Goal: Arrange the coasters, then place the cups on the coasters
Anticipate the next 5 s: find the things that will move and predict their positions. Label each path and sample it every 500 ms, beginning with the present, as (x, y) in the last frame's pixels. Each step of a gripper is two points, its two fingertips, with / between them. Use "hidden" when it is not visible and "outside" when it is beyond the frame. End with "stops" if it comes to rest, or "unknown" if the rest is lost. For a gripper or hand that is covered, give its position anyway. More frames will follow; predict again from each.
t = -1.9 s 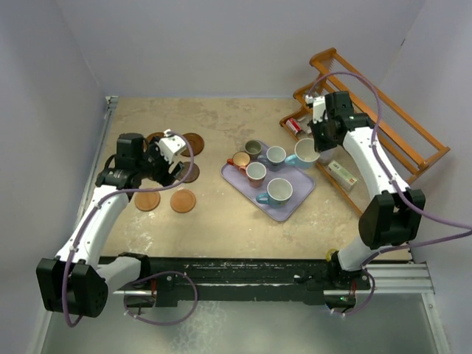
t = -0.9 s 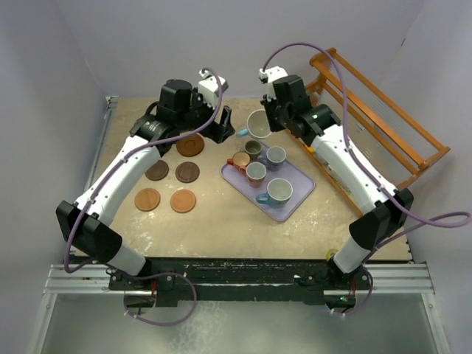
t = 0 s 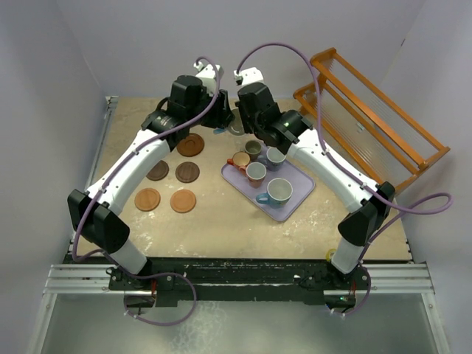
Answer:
light blue mug: (236, 123) (236, 125) (234, 128) (231, 131) (228, 132) (217, 129) (177, 128) (153, 127) (155, 129) (154, 133) (153, 135)
robot's left gripper: (223, 114)/(233, 116) (228, 117)/(232, 118) (229, 119)/(232, 120) (225, 123)/(227, 124) (222, 125)/(224, 126) (205, 122)/(207, 122) (159, 121)/(161, 121) (145, 121)/(146, 122) (147, 123)/(149, 123) (146, 128)/(147, 129) (145, 129)/(147, 129)
robot's right gripper: (249, 117)/(251, 116) (248, 117)/(250, 116) (245, 118)/(247, 118) (236, 123)/(241, 121) (224, 128)/(240, 120) (229, 123)/(253, 112) (257, 143)/(279, 128) (271, 177)/(288, 157) (282, 179)/(300, 160) stops

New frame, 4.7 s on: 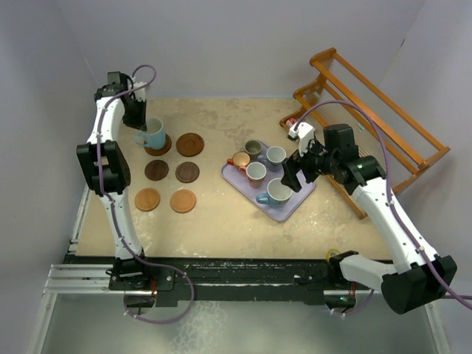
teal patterned mug: (278, 193) (278, 193) (278, 193) (278, 193) (278, 193) (278, 193) (278, 193) (273, 188) (257, 173) (237, 154) (232, 144)
robot's left gripper: (146, 129)/(147, 129) (145, 130)/(147, 130) (142, 127)/(147, 128) (138, 118)/(146, 119) (138, 121)/(152, 123) (147, 132)/(162, 136) (161, 133)/(177, 139) (174, 131)/(190, 140) (177, 122)/(194, 133) (184, 120)/(201, 131) (203, 129)/(220, 137)
robot's right gripper: (282, 180)/(299, 162) (282, 181)/(299, 162) (282, 181)/(299, 163) (285, 182)/(302, 165) (288, 184)/(303, 172) (287, 185)/(297, 179) (285, 187)/(289, 185) (286, 187)/(287, 187) (265, 164)/(266, 163) (244, 142)/(245, 141) (240, 134)/(241, 134)

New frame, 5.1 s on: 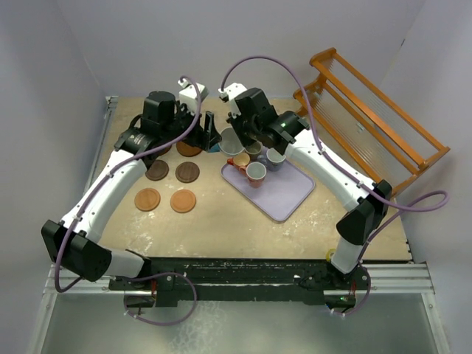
teal patterned mug: (232, 142) (228, 141) (224, 140) (221, 142) (218, 143) (213, 144) (202, 141) (191, 137) (189, 133) stops
robot's left gripper: (205, 129)/(221, 137) (213, 132)/(225, 137) (218, 131)/(223, 134) (218, 133)/(220, 134) (215, 137)/(217, 138) (209, 135)/(211, 136) (195, 131)/(197, 132) (180, 130)/(182, 131) stops
robot's right gripper: (241, 134)/(242, 134) (239, 134)/(240, 133) (235, 133)/(236, 132) (230, 133)/(231, 132) (222, 137)/(229, 133) (219, 136)/(236, 126) (236, 137)/(259, 121) (276, 145)/(303, 130) (292, 174)/(316, 159) (296, 180)/(319, 164) (295, 181)/(318, 165)

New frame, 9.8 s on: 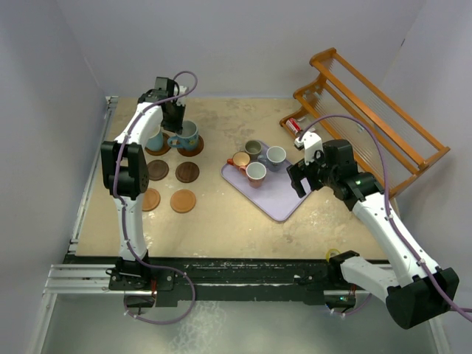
grey-blue mug: (274, 159) (274, 159) (274, 159) (274, 159) (275, 159) (276, 159) (277, 158) (284, 131) (268, 128) (259, 129) (251, 129)
robot's left gripper: (179, 132)/(182, 132) (173, 125)/(185, 127) (157, 112)/(177, 118) (152, 116)/(173, 124) (154, 115)/(176, 124) (157, 116)/(179, 126) (158, 116)/(180, 126) (165, 116)/(187, 127) (203, 109)/(223, 122) (229, 119)/(247, 128) (231, 119)/(244, 123)
robot's right gripper: (293, 184)/(315, 168) (292, 184)/(314, 168) (285, 161)/(306, 149) (283, 152)/(295, 149) (283, 156)/(290, 155) (283, 157)/(287, 156) (287, 153)/(288, 153) (295, 128)/(296, 127) (280, 121)/(281, 121) (258, 121)/(259, 120) (257, 124)/(258, 123)

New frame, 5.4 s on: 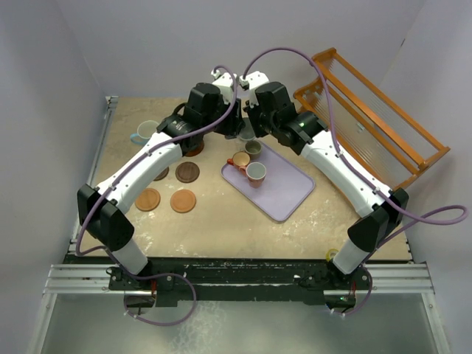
grey-blue mug: (245, 130) (243, 133) (236, 133) (222, 132) (195, 140) (164, 149) (151, 156) (153, 161) stops
robot's left gripper: (235, 121)/(244, 123) (238, 128)/(240, 128) (231, 128)/(234, 128) (219, 127)/(221, 127) (168, 130)/(170, 130) (144, 149)/(146, 149) (144, 154)/(146, 154) (147, 159)/(149, 159) (147, 160)/(149, 160) (144, 161)/(146, 161) (143, 161)/(148, 161)
robot's right gripper: (254, 123)/(255, 122) (248, 123)/(249, 122) (240, 128)/(247, 125) (237, 136)/(252, 126) (263, 149)/(279, 134) (288, 170)/(306, 155) (293, 174)/(312, 161) (294, 177)/(312, 163) stops

